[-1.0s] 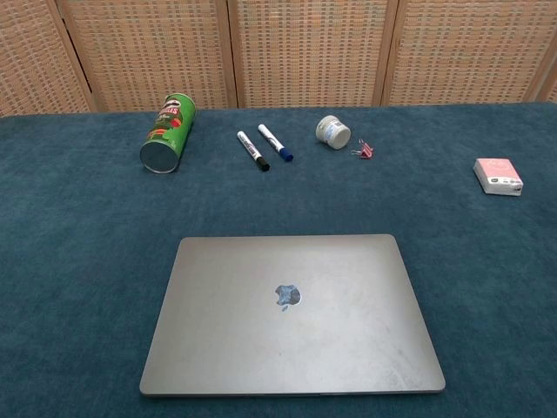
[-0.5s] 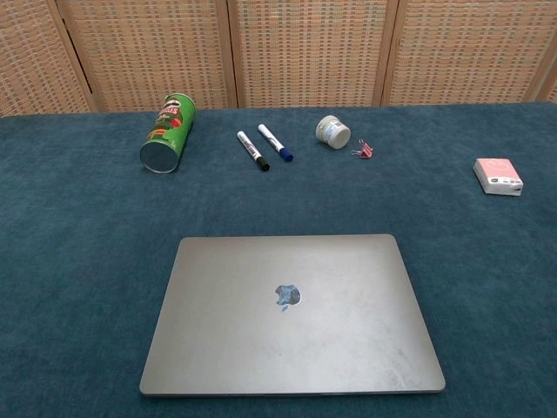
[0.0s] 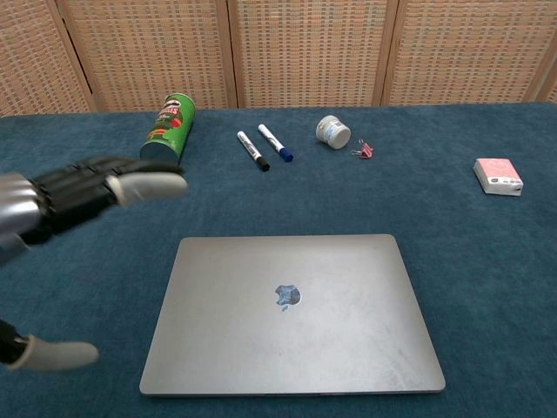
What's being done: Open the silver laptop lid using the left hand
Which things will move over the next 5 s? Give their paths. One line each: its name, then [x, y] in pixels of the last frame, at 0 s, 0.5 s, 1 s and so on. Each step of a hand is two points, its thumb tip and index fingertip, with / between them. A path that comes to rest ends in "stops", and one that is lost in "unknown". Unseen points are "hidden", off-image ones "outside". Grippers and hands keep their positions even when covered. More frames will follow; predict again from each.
silver laptop: [291, 310] [291, 310] [291, 310] [291, 310] [291, 310] [294, 296] [296, 281] [300, 261] [300, 253] [295, 248] [289, 245]
left robot hand: [96, 354]/[185, 185] [193, 404]/[302, 277] [249, 411]/[351, 293] [277, 413]/[373, 306] [290, 409]/[379, 304] [305, 372]/[378, 296] [308, 331]/[376, 253] [315, 276]/[374, 193] [312, 256]/[366, 177] [305, 246]/[357, 168] [292, 239]/[343, 162]
right robot hand: outside outside outside outside outside outside outside outside [555, 296]/[500, 286] [500, 291]/[438, 286] [451, 284]/[397, 286]

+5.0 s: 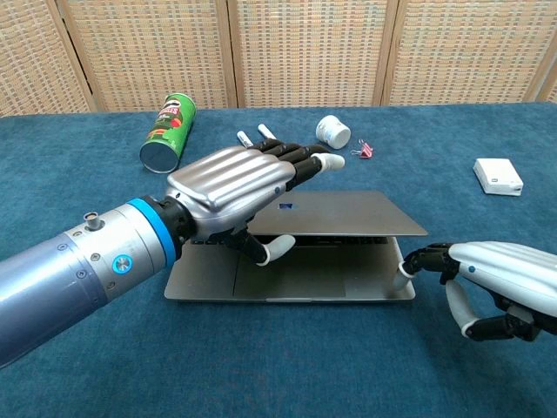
silver laptop: [289, 245] [288, 244] [288, 244] [288, 236] [289, 210] [288, 192] [287, 187] [287, 183] [287, 180] stops
left robot hand: [292, 239]/[343, 162] [292, 241]/[341, 164] [276, 234]/[323, 159] [252, 199]/[293, 125] [245, 142]/[277, 70] [247, 112]/[268, 44] [241, 104]/[258, 38] [235, 91]/[246, 27] [225, 79]/[232, 17] [212, 77]/[218, 17] [205, 74]/[210, 13]
right robot hand: [451, 284]/[397, 286] [443, 296]/[393, 300] [442, 300]/[395, 304] [447, 300]/[400, 304] [449, 302]/[402, 307] [442, 305]/[396, 310] [435, 302]/[392, 309] stops

